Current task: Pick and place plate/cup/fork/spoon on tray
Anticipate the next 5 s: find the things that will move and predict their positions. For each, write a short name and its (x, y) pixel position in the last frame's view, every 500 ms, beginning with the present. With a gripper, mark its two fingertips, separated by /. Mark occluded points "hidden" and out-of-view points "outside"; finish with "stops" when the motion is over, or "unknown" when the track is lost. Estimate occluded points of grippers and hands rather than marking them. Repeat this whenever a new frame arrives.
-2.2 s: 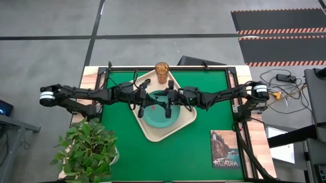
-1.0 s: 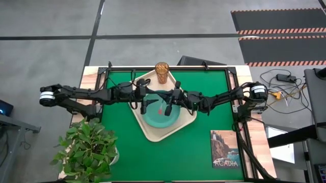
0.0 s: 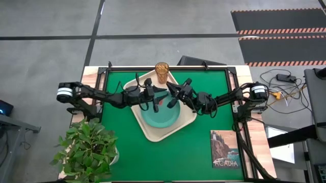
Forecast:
fork with pink handle: (165, 94) (166, 93) (159, 89) (138, 90) (137, 93) stops
robot's left gripper: (167, 90)/(168, 94) (167, 91)/(167, 91) (161, 90)/(161, 90) (144, 87)/(144, 87) (141, 89)/(141, 89) (143, 91)/(143, 91) (143, 90)/(143, 90) (142, 89)/(143, 90) (142, 93)/(144, 95) (139, 94)/(140, 96) (136, 89)/(137, 91)
robot's right gripper: (167, 82)/(167, 82) (167, 82)/(167, 82) (170, 81)/(175, 78) (186, 82)/(190, 78) (189, 88)/(193, 83) (189, 89)/(193, 84) stops

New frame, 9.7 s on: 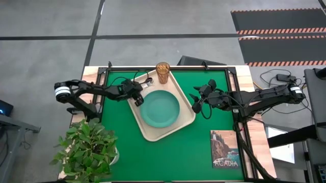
robot's left gripper: (140, 90)/(141, 92) (142, 86)/(143, 88) (143, 84)/(143, 84) (145, 87)/(145, 87) (146, 84)/(146, 85) (143, 96)/(143, 96) (134, 99)/(134, 99) (133, 99)/(133, 99) (134, 99)/(134, 99) (135, 101)/(135, 101) (136, 103)/(136, 103)
robot's right gripper: (189, 94)/(193, 88) (189, 94)/(193, 88) (189, 95)/(193, 90) (189, 95)/(193, 90) (188, 97)/(191, 91) (196, 102)/(198, 96) (205, 102)/(206, 95) (209, 104)/(210, 97) (208, 104)/(209, 100) stops

